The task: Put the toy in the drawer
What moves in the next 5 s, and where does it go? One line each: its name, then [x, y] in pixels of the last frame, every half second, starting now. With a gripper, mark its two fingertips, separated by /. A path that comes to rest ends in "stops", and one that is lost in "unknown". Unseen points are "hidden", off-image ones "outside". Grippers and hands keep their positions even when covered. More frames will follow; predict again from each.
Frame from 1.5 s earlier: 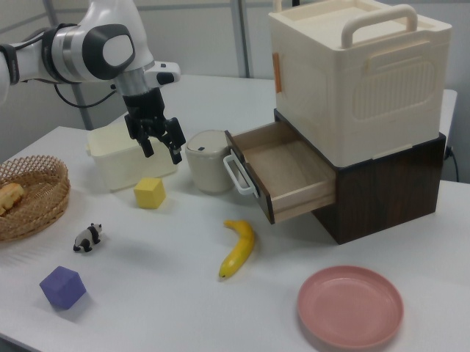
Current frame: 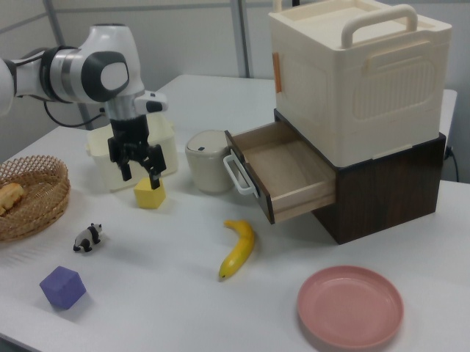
toy panda: [87, 238] [87, 238] [87, 238] [88, 237] [107, 213] [137, 187] [198, 159] [249, 139] [266, 154] [280, 166] [280, 166]
gripper: [156, 188]/[130, 180] [129, 215]/[104, 208] [110, 227]/[90, 220] [100, 237]/[87, 233] [101, 233]/[90, 230] [152, 176]/[142, 173] [216, 139]/[206, 134] [264, 140]/[255, 134] [282, 165]/[274, 158] [287, 168]/[273, 155] [265, 142]/[245, 125]

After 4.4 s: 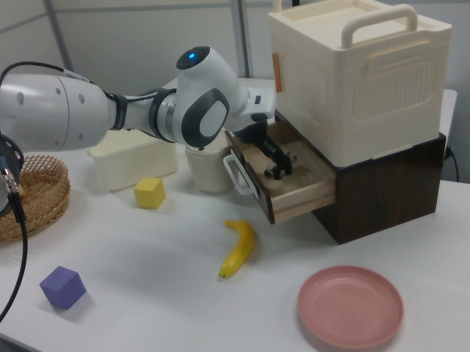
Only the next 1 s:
gripper: [285, 167]/[273, 156] [275, 144]/[255, 127] [198, 146]/[174, 137]

